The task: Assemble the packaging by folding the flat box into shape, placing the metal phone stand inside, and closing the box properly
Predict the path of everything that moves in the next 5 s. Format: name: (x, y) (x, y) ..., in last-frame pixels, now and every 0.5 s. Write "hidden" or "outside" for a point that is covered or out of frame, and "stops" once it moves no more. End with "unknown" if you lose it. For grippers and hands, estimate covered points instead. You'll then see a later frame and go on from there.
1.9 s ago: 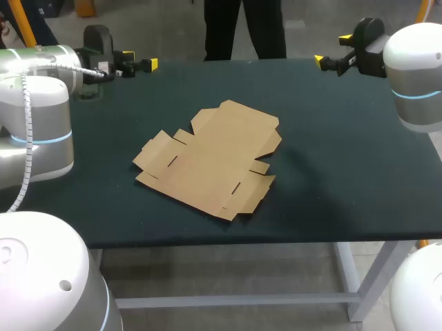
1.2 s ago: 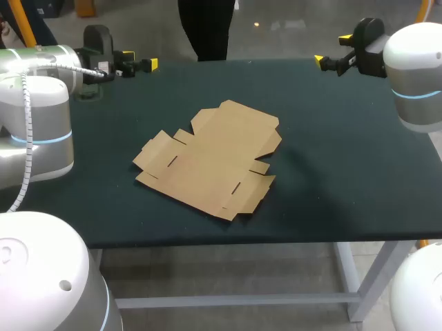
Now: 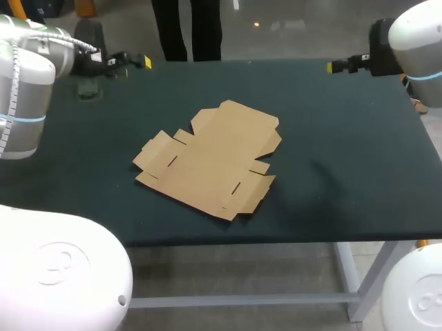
flat brown cardboard box: (213, 160) (213, 160) (213, 160) (213, 160) (213, 160) (213, 160) (213, 160) (214, 158) (216, 150) (218, 142) (219, 141)
robot's left gripper: (133, 68) (131, 72) (129, 84) (132, 110) (135, 116) (135, 126) (145, 136) (152, 142) (157, 137) (154, 134) (154, 140)
robot's right gripper: (346, 66) (348, 69) (349, 82) (345, 107) (345, 116) (334, 126) (329, 133) stops

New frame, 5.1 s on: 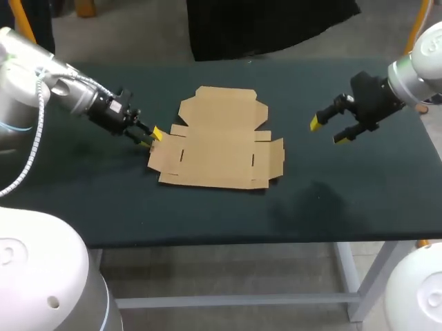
flat brown cardboard box: (219, 141) (219, 141) (223, 141) (225, 150) (225, 153) stops
robot's left gripper: (153, 139) (155, 140) (159, 142) (159, 150) (158, 158) (158, 161) (144, 138) (131, 118) (134, 119) (137, 117) (154, 119)
robot's right gripper: (328, 133) (329, 136) (329, 136) (333, 137) (334, 138) (333, 138) (336, 128) (336, 115) (327, 117) (326, 115) (315, 119)

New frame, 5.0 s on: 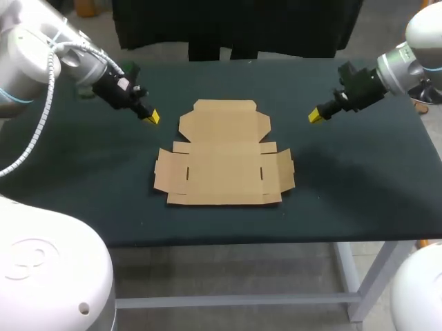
robot's left gripper: (154, 119) (154, 129) (156, 128) (163, 132) (163, 137) (164, 141) (165, 142) (165, 142) (164, 143) (165, 145) (169, 146)
robot's right gripper: (315, 119) (305, 126) (303, 127) (295, 133) (289, 133) (285, 134) (284, 139) (282, 143) (284, 145) (281, 147) (281, 147)

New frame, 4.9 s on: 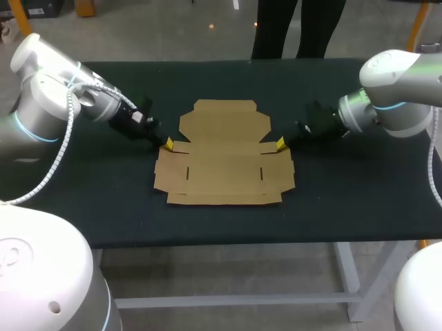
robot's left gripper: (168, 146) (169, 145) (171, 144) (173, 143) (176, 141) (178, 142) (182, 142) (182, 141) (181, 143) (183, 144) (186, 145)
robot's right gripper: (281, 147) (280, 145) (278, 145) (276, 143) (274, 142) (272, 142) (268, 142) (266, 142) (265, 141) stops

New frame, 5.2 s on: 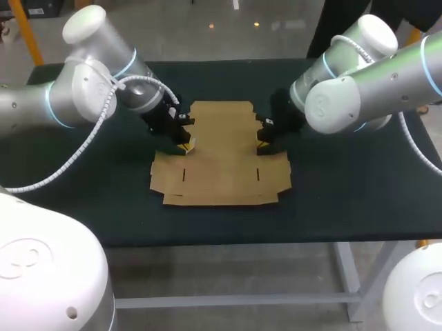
robot's left gripper: (186, 145) (187, 144) (190, 144) (192, 144) (191, 146) (184, 137) (176, 128) (165, 124) (155, 131) (143, 149) (141, 170)
robot's right gripper: (261, 143) (258, 144) (256, 144) (254, 148) (253, 148) (258, 137) (273, 129) (289, 121) (302, 128) (307, 146) (311, 167)

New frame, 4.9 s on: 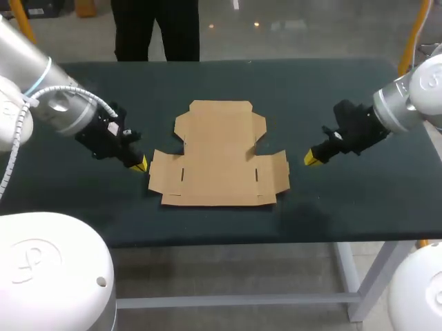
robot's left gripper: (141, 166) (139, 185) (143, 197) (151, 201) (153, 203) (154, 205) (157, 203) (161, 198) (169, 195) (176, 195) (181, 196)
robot's right gripper: (311, 162) (305, 186) (299, 199) (293, 201) (286, 205) (281, 203) (280, 201) (278, 199) (276, 196) (274, 196) (268, 195)

